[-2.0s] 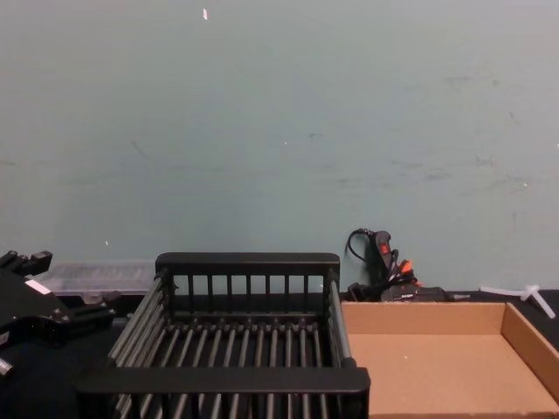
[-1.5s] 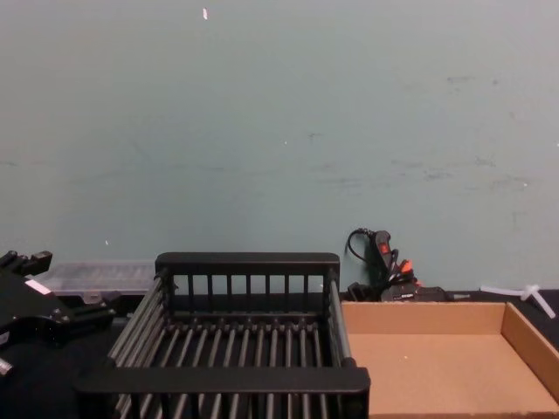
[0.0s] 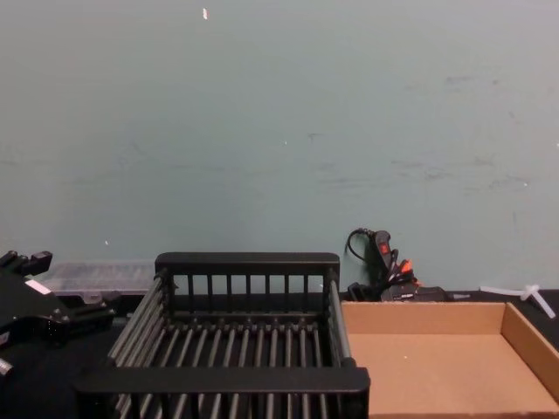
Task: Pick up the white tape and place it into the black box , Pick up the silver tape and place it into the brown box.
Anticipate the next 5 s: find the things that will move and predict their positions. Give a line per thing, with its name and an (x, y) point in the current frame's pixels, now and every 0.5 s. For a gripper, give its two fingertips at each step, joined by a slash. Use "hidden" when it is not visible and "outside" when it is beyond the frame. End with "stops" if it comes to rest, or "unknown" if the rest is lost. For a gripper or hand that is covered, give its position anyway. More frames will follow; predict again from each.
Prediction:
silver tape roll: hidden hidden hidden hidden hidden (489, 337) (460, 295) (435, 312) (436, 321) (441, 348) (442, 354)
right gripper: outside outside outside outside outside (501, 311)/(513, 302) (473, 273)/(486, 266) (446, 292)/(459, 286) (446, 301)/(459, 294) (433, 307)/(471, 289) (423, 311)/(482, 286)

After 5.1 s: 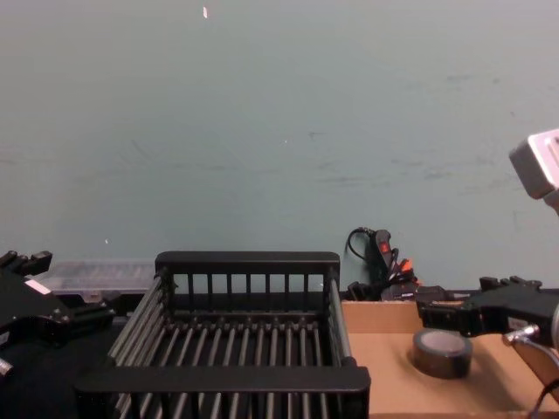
right gripper: (421, 312)/(484, 285) (425, 306)/(488, 278) (447, 305)/(510, 276) (469, 341)/(526, 312) (478, 387)/(526, 373) (458, 417)/(503, 410) (454, 417)/(498, 417) outside outside outside outside

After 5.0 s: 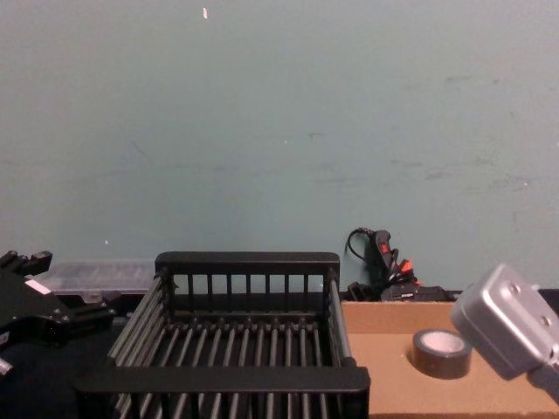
white tape roll: hidden hidden hidden hidden hidden (333, 407) (321, 349) (283, 294) (263, 296) (262, 315) (271, 363)
right gripper: outside outside outside outside outside (359, 399)/(370, 386) (336, 308)/(347, 294) (304, 262)/(315, 251) (284, 267)/(293, 258) (281, 288)/(291, 278) (276, 295)/(295, 279)

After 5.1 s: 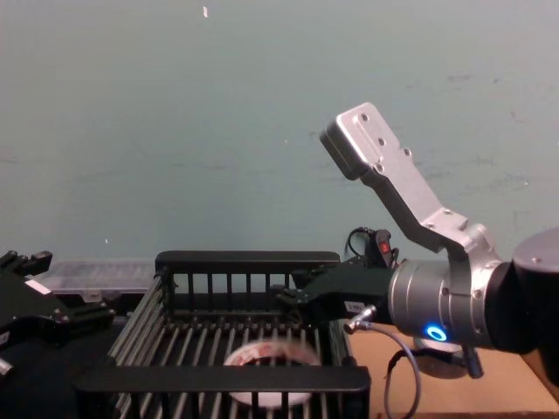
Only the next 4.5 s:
right gripper: (274, 296)/(296, 278) (263, 307)/(307, 268) (257, 312)/(323, 264) (267, 283)/(325, 245) (332, 237)/(390, 208) (424, 230)/(489, 205) (467, 286)/(535, 260) (473, 301)/(541, 274) stops

